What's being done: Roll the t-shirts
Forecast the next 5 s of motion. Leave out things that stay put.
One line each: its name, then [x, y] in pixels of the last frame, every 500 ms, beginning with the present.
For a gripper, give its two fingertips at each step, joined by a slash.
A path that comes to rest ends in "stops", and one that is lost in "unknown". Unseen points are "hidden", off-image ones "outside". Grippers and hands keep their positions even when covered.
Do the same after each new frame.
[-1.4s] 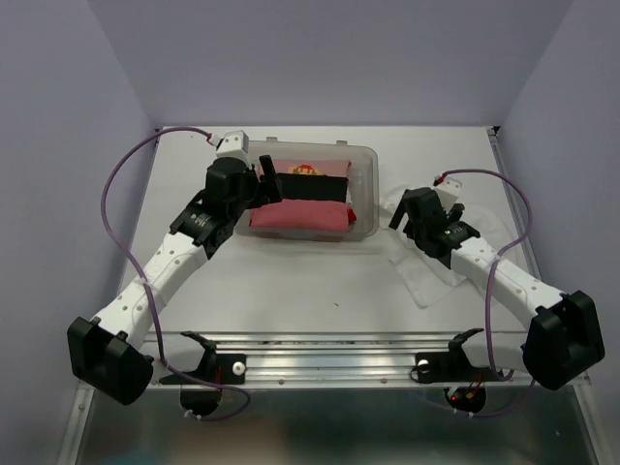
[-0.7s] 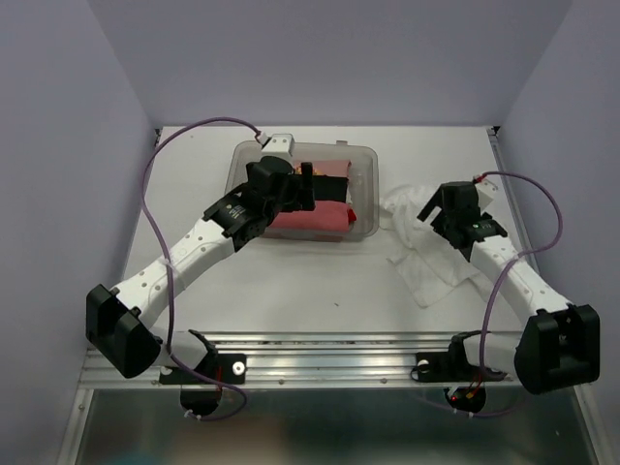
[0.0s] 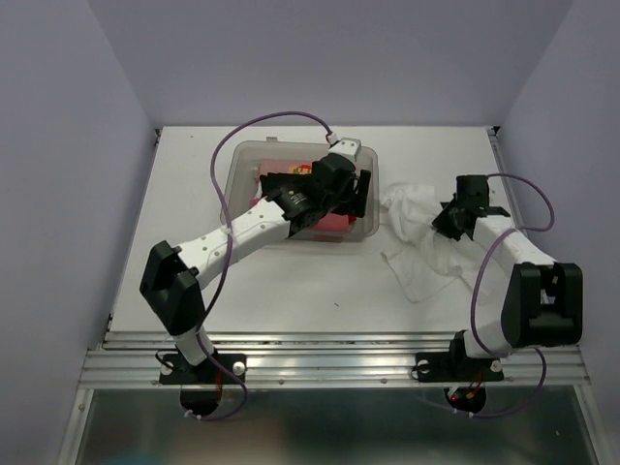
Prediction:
clear plastic bin of rolled shirts: [302, 191] [300, 197] [298, 204] [296, 210] [296, 210] [296, 210] [293, 211] [269, 216] [230, 222] [215, 228] [203, 233]
robot's left gripper: [334, 196]/[363, 202] [369, 209]/[394, 216] [353, 246]/[375, 255] [314, 270]/[337, 282] [385, 197]/[413, 204] [370, 220]/[393, 224] [370, 221]/[378, 222] [343, 237]/[350, 240] [299, 242]/[306, 245] [277, 243]/[287, 246] [307, 184]/[324, 185]
robot's right gripper: [437, 226]/[437, 226] [472, 211]/[472, 211] [470, 214]/[470, 214] [467, 218]/[467, 218] [464, 218]/[464, 218] [460, 220]/[460, 220] [458, 224]/[458, 224] stops

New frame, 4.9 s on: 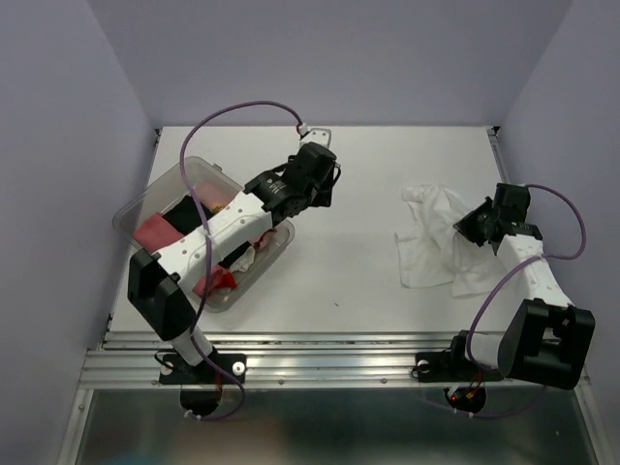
white printed t-shirt: [451, 241] [440, 238] [428, 235] [416, 232] [404, 229] [392, 226] [380, 223] [368, 220] [357, 216] [345, 213] [357, 163]
robot's left gripper: [306, 191]/[324, 193] [299, 208]/[313, 209] [278, 227]/[293, 226] [313, 191]/[330, 190] [274, 176]/[291, 172] [325, 209]/[349, 211] [320, 232]/[341, 235] [318, 214]/[318, 214] [316, 174]/[316, 174] [319, 175]/[319, 175] [309, 116]/[309, 116]
robot's right gripper: [455, 225]/[455, 225] [454, 226]/[454, 226] [450, 226]/[450, 226] [393, 161]/[393, 161] [434, 141]/[435, 142] [430, 191]/[447, 206] [411, 211]/[430, 224] [414, 209]/[433, 222] [417, 208]/[436, 220] [395, 232]/[397, 233] [472, 122]/[472, 122]

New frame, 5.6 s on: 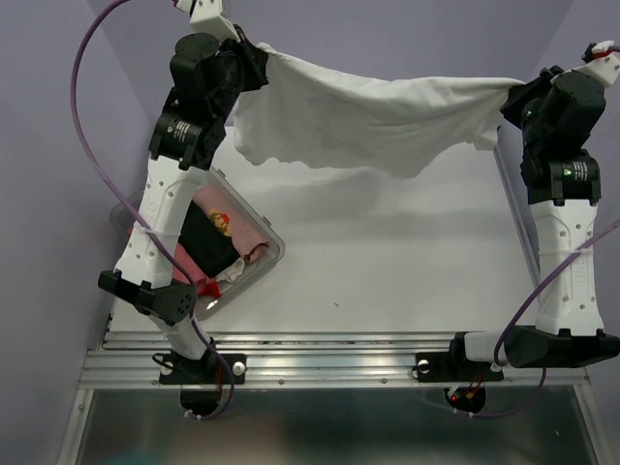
white printed t-shirt: [366, 118] [357, 127] [350, 137] [373, 175] [399, 218] [410, 237] [407, 236] [405, 235] [404, 232] [401, 229] [398, 226]
robot's left gripper: [263, 52]/[263, 52] [254, 52]/[254, 52] [256, 52]/[256, 52] [333, 89]/[333, 89] [422, 204]/[447, 214] [352, 170]/[377, 172] [365, 197]/[387, 198] [364, 187]/[389, 187] [370, 194]/[371, 194] [351, 181]/[369, 178] [363, 169]/[364, 169]
robot's right gripper: [519, 86]/[519, 86] [489, 101]/[489, 101] [486, 106]/[486, 106] [464, 118]/[464, 118] [434, 117]/[434, 117] [421, 113]/[447, 127] [441, 197]/[467, 215] [422, 263]/[442, 285] [434, 276]/[434, 276] [445, 263]/[445, 263] [446, 267]/[446, 267]

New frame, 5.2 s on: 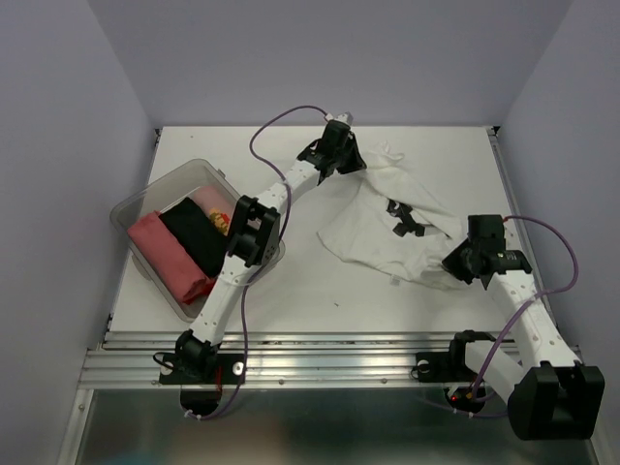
white printed t-shirt: [397, 225] [395, 182] [385, 157] [382, 193] [382, 216] stops
robot's left gripper: [364, 166]/[364, 166] [348, 108]/[348, 108] [308, 55]/[308, 55] [296, 150]/[317, 141] [303, 174]/[318, 172] [303, 223]/[315, 217] [303, 225]/[318, 213] [304, 223]/[313, 214] [308, 218]/[309, 217] [306, 221]/[319, 208] [312, 218]/[318, 211]
robot's right gripper: [446, 266]/[446, 266] [486, 194]/[486, 194] [523, 180]/[523, 180] [465, 214]/[491, 230] [453, 216]/[478, 233] [449, 216]/[474, 233] [446, 218]/[471, 235] stops

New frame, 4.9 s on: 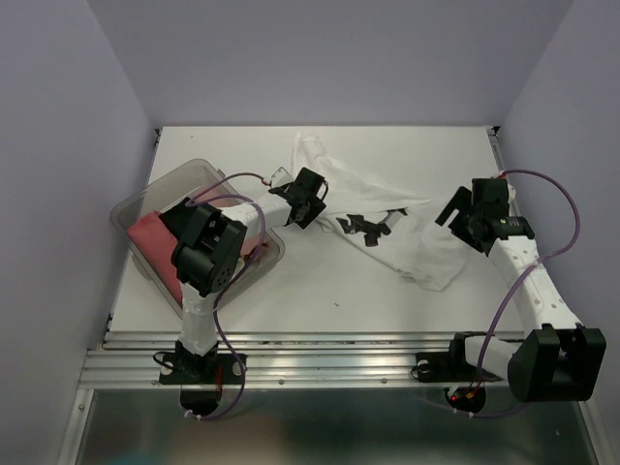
white printed t-shirt: [382, 216] [383, 218] [385, 221] [384, 219] [384, 217] [385, 216] [385, 213] [382, 208] [382, 204] [382, 171] [378, 121]
robot's left gripper: [311, 219]/[320, 210] [314, 213]/[314, 213] [312, 185]/[312, 185] [307, 153]/[307, 153] [300, 144]/[300, 144] [296, 143]/[296, 143] [289, 142]/[289, 142] [290, 144]/[290, 144] [291, 143]/[291, 143] [283, 119]/[283, 119] [223, 43]/[223, 43]
robot's right gripper: [442, 221]/[467, 237] [442, 221]/[466, 237] [456, 223]/[478, 242] [455, 226]/[467, 244] [466, 196]/[479, 212] [462, 190]/[473, 201] [465, 181]/[465, 181] [457, 172]/[467, 181] [462, 175]/[462, 175] [501, 126]/[501, 126] [581, 68]/[581, 68]

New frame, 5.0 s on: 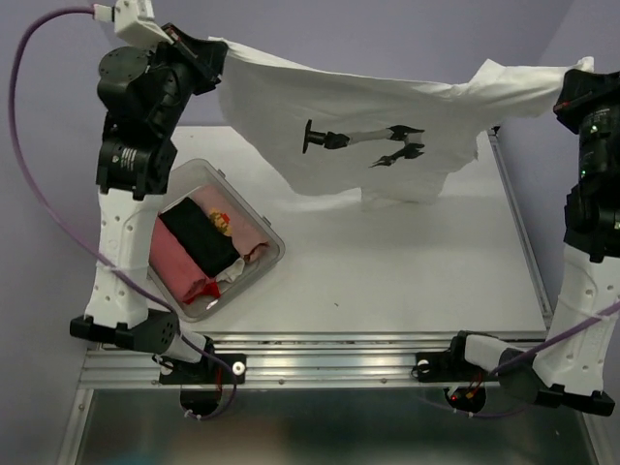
white printed t-shirt: [378, 121] [399, 167] [387, 199] [360, 221] [369, 222] [377, 222] [386, 223] [386, 221] [382, 215] [380, 216] [377, 220]
robot's left gripper: [223, 43]/[223, 43] [174, 26]/[174, 26] [195, 20]/[195, 20] [288, 97]/[288, 97] [301, 129]/[301, 129] [316, 112]/[316, 112] [321, 107]/[321, 107] [315, 115]/[315, 115] [309, 111]/[309, 111] [307, 114]/[307, 114] [306, 119]/[306, 119]
robot's right gripper: [582, 68]/[582, 68] outside outside [532, 152]/[532, 152] [494, 178]/[494, 178] [517, 160]/[517, 160] [522, 154]/[522, 154] [520, 150]/[520, 150] [515, 148]/[515, 148] [508, 166]/[508, 166] [497, 183]/[497, 183]

